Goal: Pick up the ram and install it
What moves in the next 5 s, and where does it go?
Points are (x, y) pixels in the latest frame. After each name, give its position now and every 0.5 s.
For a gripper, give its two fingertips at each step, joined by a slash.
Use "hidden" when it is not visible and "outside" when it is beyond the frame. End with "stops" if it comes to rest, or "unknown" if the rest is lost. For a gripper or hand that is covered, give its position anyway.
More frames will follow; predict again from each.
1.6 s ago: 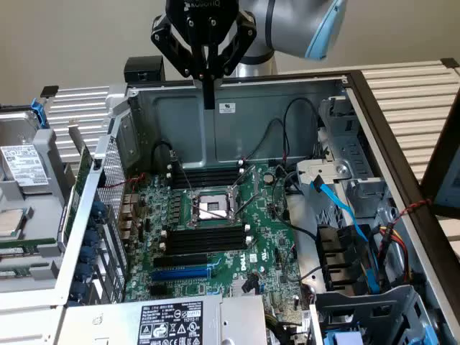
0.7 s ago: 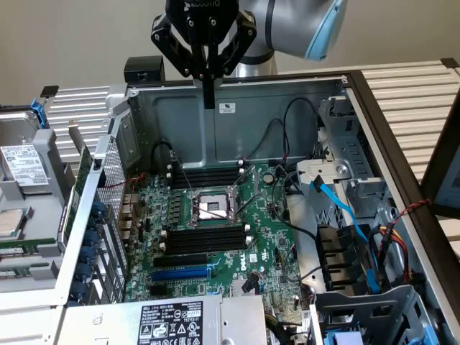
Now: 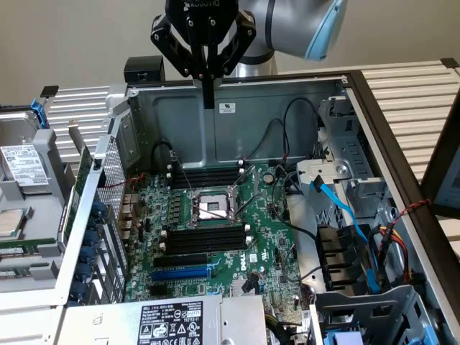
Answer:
black two-finger gripper: (206, 109)/(212, 109) (196, 109)/(201, 109) (183, 111)/(188, 110) (167, 112)/(172, 112) (151, 113)/(156, 113) (135, 115)/(141, 114) (120, 116)/(126, 115) (105, 117)/(110, 117) (89, 119)/(95, 119) (74, 122)/(80, 121) (61, 124)/(67, 123)

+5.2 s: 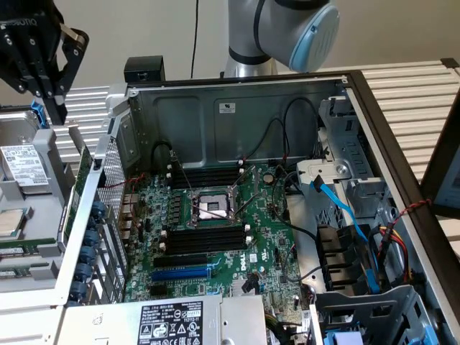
black two-finger gripper: (56, 125)/(62, 124) (46, 128)/(52, 127) (37, 131)/(43, 130) (27, 134)/(33, 133) (18, 137)/(23, 136) (11, 139)/(16, 138) (2, 142)/(3, 140) outside outside outside outside

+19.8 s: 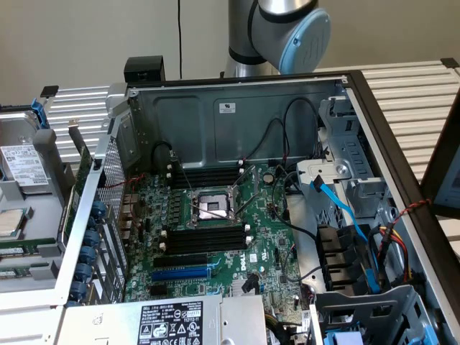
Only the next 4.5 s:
black two-finger gripper: outside outside outside outside (1, 223)/(8, 205) (3, 229)/(9, 211) (4, 234)/(10, 216) (5, 242)/(12, 224) (5, 252)/(13, 233) (6, 256)/(15, 237)

